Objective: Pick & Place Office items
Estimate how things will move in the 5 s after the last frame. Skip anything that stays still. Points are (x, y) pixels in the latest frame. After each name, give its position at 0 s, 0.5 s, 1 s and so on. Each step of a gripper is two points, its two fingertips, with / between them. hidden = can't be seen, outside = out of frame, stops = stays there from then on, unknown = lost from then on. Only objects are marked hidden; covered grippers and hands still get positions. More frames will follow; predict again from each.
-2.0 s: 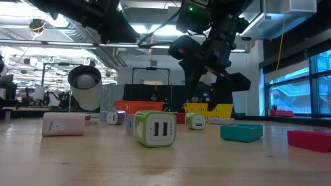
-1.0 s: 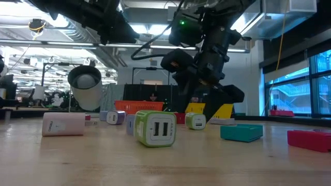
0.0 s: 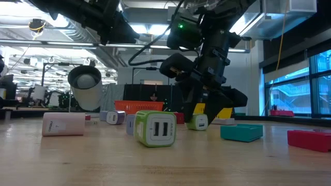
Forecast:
small green and white USB charger: (197, 122) (190, 114) (182, 105) (180, 73) (181, 54) (181, 49) (182, 51) (179, 51) (174, 53) (166, 55) (162, 48)
robot's left gripper: (136, 42)/(139, 37) (136, 43)/(138, 39) (135, 43)/(138, 39) (135, 44)/(138, 40) (126, 27)/(129, 22) (113, 19)/(113, 12) (108, 21)/(107, 14) (108, 22)/(108, 15) (109, 25)/(110, 19) (113, 23)/(116, 18) (121, 52)/(124, 55)
robot's right gripper: (188, 126)/(205, 133) (185, 124)/(197, 130) (175, 108)/(185, 114) (172, 65)/(180, 72) (176, 54)/(183, 59) (175, 46)/(181, 51) (177, 50)/(183, 54) (173, 49)/(179, 54) (166, 53)/(171, 57) (161, 53)/(165, 58) (157, 46)/(160, 52)

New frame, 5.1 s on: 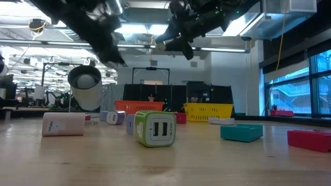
small green and white USB charger: (161, 46) (158, 36) (155, 26) (153, 24) (152, 24) (151, 23) (151, 20) (150, 17) stops
robot's left gripper: (123, 58)/(125, 63) (141, 34)/(143, 39) (144, 24)/(146, 30) (146, 20)/(149, 30) (145, 18)/(149, 30) (146, 16)/(149, 30) (149, 19)/(150, 34) (151, 10)/(153, 24) (152, 10)/(154, 21) stops
robot's right gripper: (156, 41)/(158, 48) (152, 22)/(153, 31) (152, 19)/(152, 28) (151, 16)/(151, 26) (148, 19)/(148, 28) (148, 18)/(148, 28) (147, 10)/(147, 22) stops

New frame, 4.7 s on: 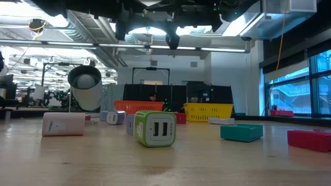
small green and white USB charger: (149, 15) (149, 16) (147, 21) (145, 32) (141, 45) (135, 59) (131, 77) (127, 90) (125, 93) (125, 94) hidden
robot's left gripper: (151, 12)/(153, 22) (150, 13)/(153, 23) (148, 19)/(151, 29) (145, 29)/(148, 38) (143, 41)/(145, 49) (138, 57)/(139, 64) (133, 79)/(133, 85) (131, 88)/(131, 93) (126, 94)/(126, 98) stops
robot's right gripper: (146, 8)/(146, 22) (145, 10)/(146, 23) (145, 14)/(146, 26) (146, 22)/(148, 33) (151, 33)/(154, 41) (152, 41)/(159, 52) (152, 44)/(160, 55) (147, 39)/(155, 51) (143, 33)/(151, 46) (142, 30)/(149, 45) (142, 30)/(149, 45)

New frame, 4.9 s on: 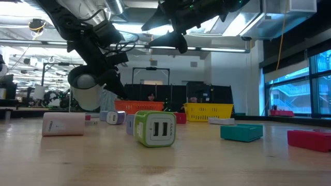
robot's left gripper: (126, 94)/(127, 97) (133, 86)/(135, 89) (136, 30)/(137, 28) (120, 49)/(117, 43) (126, 61)/(121, 56) (123, 83)/(118, 80) (133, 96)/(127, 92) (141, 108)/(136, 107) (142, 112)/(137, 110) (143, 111)/(139, 109) (145, 110)/(141, 108)
robot's right gripper: (142, 30)/(149, 45) (142, 30)/(149, 44) (155, 40)/(163, 46) (173, 39)/(180, 45) (181, 48)/(188, 52) (182, 51)/(189, 55) (181, 50)/(188, 54) (179, 45)/(185, 50) (180, 42)/(187, 47) (195, 29)/(202, 35) (203, 22)/(208, 32)

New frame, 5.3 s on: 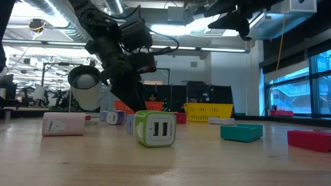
blue power bank: hidden hidden hidden hidden hidden (165, 98) (176, 61) (179, 22) (177, 19) (174, 15) (172, 12)
robot's left gripper: (145, 116)/(142, 115) (145, 117)/(141, 117) (144, 118)/(142, 118) (148, 123)/(146, 124) (147, 124)/(146, 124) (159, 99)/(158, 98) (170, 67)/(167, 61) (171, 33)/(167, 23) (168, 25)/(163, 14) (167, 23)/(162, 12) (168, 22)/(162, 11)
robot's right gripper: (204, 16)/(208, 27) (204, 13)/(208, 25) (204, 12)/(208, 24) (204, 10)/(207, 23) (204, 10)/(207, 22) (207, 21)/(211, 31) (213, 44)/(218, 48) (208, 43)/(211, 45) (206, 27)/(205, 28) (199, 19)/(198, 22) (191, 9)/(191, 14)

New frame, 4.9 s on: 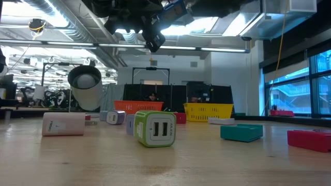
blue power bank: (172, 12) (171, 12) (171, 12) (170, 11) (170, 11) (171, 15) (171, 14) (174, 29) (178, 40) (187, 53) (195, 75)
robot's left gripper: (168, 23)/(162, 11) (169, 24)/(163, 12) (168, 22)/(163, 11) (167, 20)/(161, 7) (170, 23)/(162, 8) (170, 29)/(164, 16) (166, 40)/(161, 24) (159, 46)/(153, 30) (145, 26)/(140, 16) (141, 42)/(139, 38) (142, 43)/(141, 39)
robot's right gripper: (192, 10)/(191, 15) (184, 8)/(183, 14) (178, 7)/(178, 12) (178, 12)/(179, 13) (178, 12)/(178, 13) (177, 17)/(178, 18) (177, 15)/(178, 16) (180, 30)/(181, 30) (184, 40)/(186, 40) (193, 52)/(194, 52) (202, 71)/(204, 70)

